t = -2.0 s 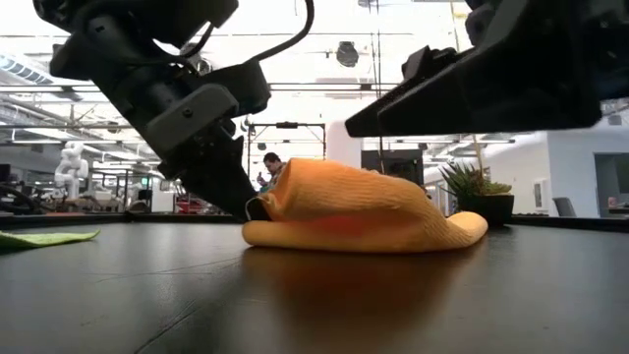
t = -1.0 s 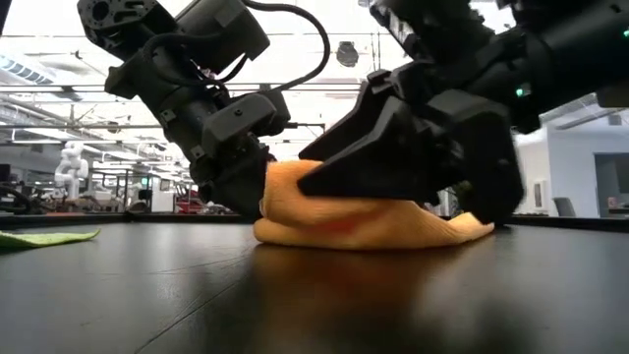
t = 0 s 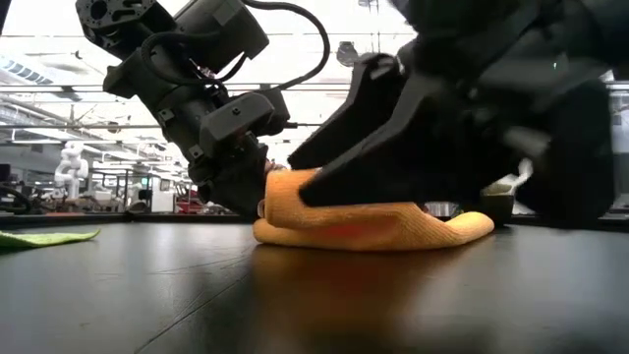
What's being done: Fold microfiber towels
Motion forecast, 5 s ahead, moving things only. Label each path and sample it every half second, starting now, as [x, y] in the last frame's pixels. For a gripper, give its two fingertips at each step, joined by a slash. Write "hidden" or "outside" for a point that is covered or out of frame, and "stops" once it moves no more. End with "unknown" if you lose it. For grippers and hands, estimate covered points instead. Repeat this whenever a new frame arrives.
orange microfiber towel: [362, 216] [362, 215] [364, 197] [372, 151] [391, 114] [437, 114] [448, 170] [445, 209] [443, 221] stops
left gripper: [275, 219]/[272, 215] [274, 220]/[271, 216] [274, 211]/[271, 206] [256, 141]/[253, 134] [227, 27]/[225, 21] [256, 9]/[254, 7] [319, 91]/[319, 85] [336, 173]/[338, 169] [333, 204]/[336, 200] [327, 206]/[330, 203] [316, 153]/[322, 147]
right gripper: [301, 195]/[289, 161] [293, 202]/[293, 166] [307, 154]/[315, 136] [361, 51]/[366, 45] [455, 0]/[458, 0] [552, 0]/[555, 0] [498, 83]/[502, 79] [460, 165]/[464, 160] [449, 190]/[452, 185] [441, 196]/[443, 191] [433, 180]/[432, 174]

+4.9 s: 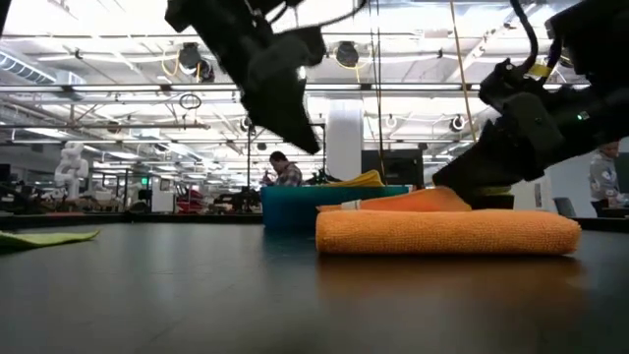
left gripper: [313, 153]/[319, 148] [331, 148]/[339, 140] [325, 144]/[335, 129] [320, 136]/[327, 119] [323, 135]/[330, 119] [319, 148]/[327, 135] [318, 143]/[325, 128] [323, 147]/[330, 131] [355, 187]/[361, 174] [387, 227]/[392, 217] [374, 257]/[370, 245]
right gripper: [433, 182]/[432, 177] [432, 164]/[430, 158] [433, 165]/[431, 159] [434, 186]/[431, 181] [435, 204]/[432, 200] [422, 151]/[419, 146] [424, 185]/[422, 180] [425, 210]/[422, 205] [415, 200]/[412, 195] [405, 190]/[401, 185] [420, 172]/[413, 159]

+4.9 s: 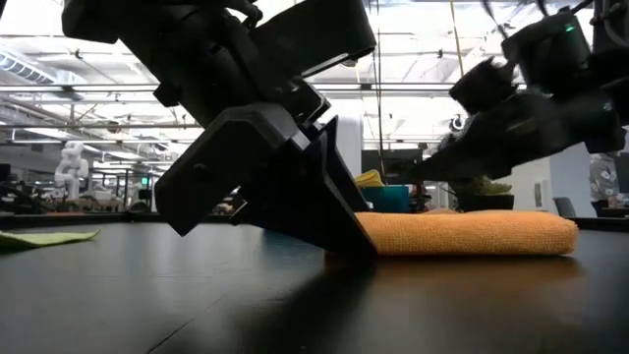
orange microfiber towel: [446, 231] [449, 231] [442, 220] [419, 203] [406, 198] [389, 190] [365, 184] [360, 182] [346, 165] [314, 131] [294, 117]
left gripper: [374, 259]/[368, 246] [374, 251]/[377, 243] [374, 228]/[379, 217] [367, 189]/[375, 180] [365, 172]/[373, 163] [388, 135]/[396, 125] [398, 145]/[405, 135] [383, 160]/[388, 152] [361, 133]/[367, 125] [329, 65]/[335, 57] [308, 52]/[314, 43]
right gripper: [411, 179]/[405, 175] [456, 143]/[444, 94] [484, 205]/[430, 195] [477, 229]/[455, 185] [454, 211]/[462, 177] [421, 181]/[438, 165] [393, 162]/[402, 154] [389, 158]/[400, 149] [396, 174]/[402, 159] [395, 202]/[381, 183] [371, 182]/[370, 174]

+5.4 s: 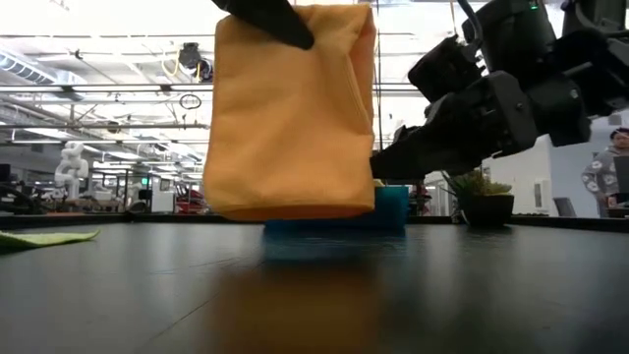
orange microfiber towel: [293, 114] [297, 93] [301, 72] [305, 51] [318, 89] [317, 128] [310, 143] [314, 136] [312, 136] [313, 143] [316, 146]
left gripper: [308, 49]/[313, 40] [306, 36]/[311, 28] [304, 23]/[309, 15] [303, 10]/[307, 3] [300, 61]/[302, 56] [302, 104]/[303, 99] [311, 111]/[312, 106] [318, 102]/[319, 97] [318, 102]/[320, 97] [305, 113]/[307, 108] [293, 120]/[296, 115]
right gripper: [368, 172]/[367, 162] [371, 139]/[369, 130] [373, 105]/[372, 99] [376, 72]/[374, 67] [389, 94]/[387, 90] [389, 113]/[387, 110] [368, 107]/[365, 104] [342, 92]/[340, 89] [334, 92]/[332, 88] [338, 100]/[335, 95] [341, 103]/[339, 99]

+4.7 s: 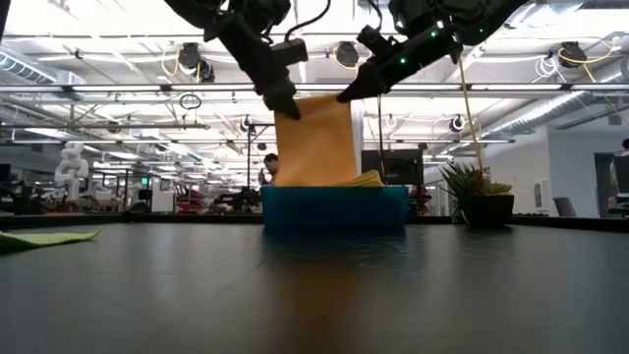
orange microfiber towel: [314, 146] [317, 146] [326, 143] [334, 153] [331, 155] [333, 157] [335, 146] [337, 142] [340, 139] stops
left gripper: [298, 119]/[300, 114] [290, 120]/[293, 115] [302, 113]/[304, 109] [309, 133]/[311, 128] [309, 131]/[311, 126] [309, 141]/[311, 136] [311, 118]/[313, 113] [322, 104]/[324, 99] [334, 89]/[336, 84] [343, 78]/[345, 73] [343, 82]/[345, 77]
right gripper: [339, 102]/[336, 97] [343, 103]/[341, 99] [351, 101]/[349, 97] [356, 116]/[354, 113] [355, 119]/[353, 116] [351, 123]/[349, 119] [355, 105]/[353, 101] [354, 96]/[352, 92] [352, 88]/[350, 84] [351, 82]/[349, 77] [349, 82]/[347, 76]

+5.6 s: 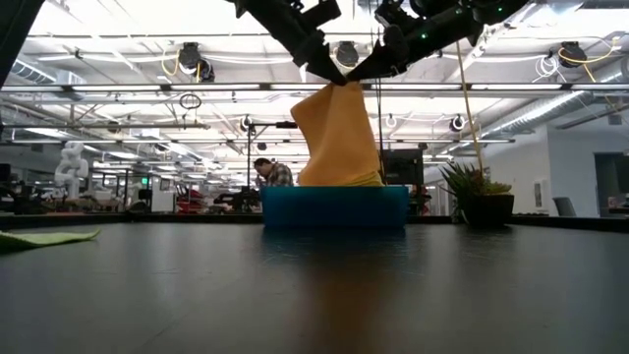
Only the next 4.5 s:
orange microfiber towel: [338, 138] [330, 124] [322, 110] [317, 111] [314, 110] [324, 122] [338, 138] [340, 155] [337, 154] [336, 164]
left gripper: [344, 86]/[346, 81] [337, 72]/[339, 68] [329, 59]/[332, 55] [326, 63]/[329, 59] [325, 62]/[328, 58] [322, 80]/[325, 76] [318, 102]/[321, 98] [313, 131]/[316, 126] [306, 133]/[308, 129] [303, 149]/[306, 147]
right gripper: [348, 82]/[346, 76] [352, 105]/[350, 96] [356, 129]/[354, 117] [355, 128]/[351, 113] [341, 122]/[343, 115] [353, 124]/[354, 119] [372, 129]/[371, 125] [378, 147]/[375, 143] [367, 134]/[364, 130] [367, 148]/[364, 144]

